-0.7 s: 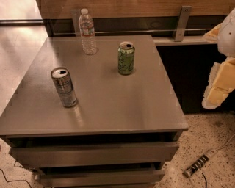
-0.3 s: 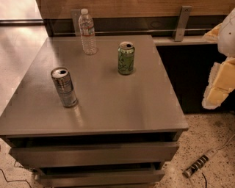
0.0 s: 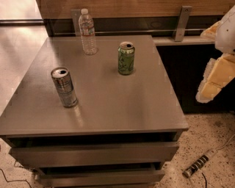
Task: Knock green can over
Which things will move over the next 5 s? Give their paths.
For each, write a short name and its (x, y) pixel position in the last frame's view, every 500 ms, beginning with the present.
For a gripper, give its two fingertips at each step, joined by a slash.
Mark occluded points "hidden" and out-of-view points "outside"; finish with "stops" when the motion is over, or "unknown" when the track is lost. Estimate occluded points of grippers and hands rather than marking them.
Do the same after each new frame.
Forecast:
robot gripper: (200, 100)/(201, 35) (186, 92)/(200, 38) (176, 84)/(196, 35) (168, 75)/(191, 30) (160, 66)/(187, 25) (148, 66)/(172, 28) (136, 65)/(158, 32) (126, 66)/(147, 36) (121, 68)/(142, 40) (117, 66)/(133, 45) (118, 59)/(123, 48)

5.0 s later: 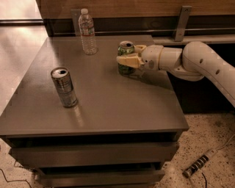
green soda can: (126, 58) (125, 58) (127, 56) (131, 52) (136, 49) (139, 51) (137, 57) (136, 64) (134, 66) stops
robot gripper: (118, 59)/(123, 48) (117, 59)/(123, 49) (118, 58)/(124, 47) (122, 54)/(128, 43) (127, 52)/(132, 40) (130, 55)/(134, 43) (129, 62)/(133, 50) (127, 70)/(132, 57) (126, 73)/(130, 61) stops

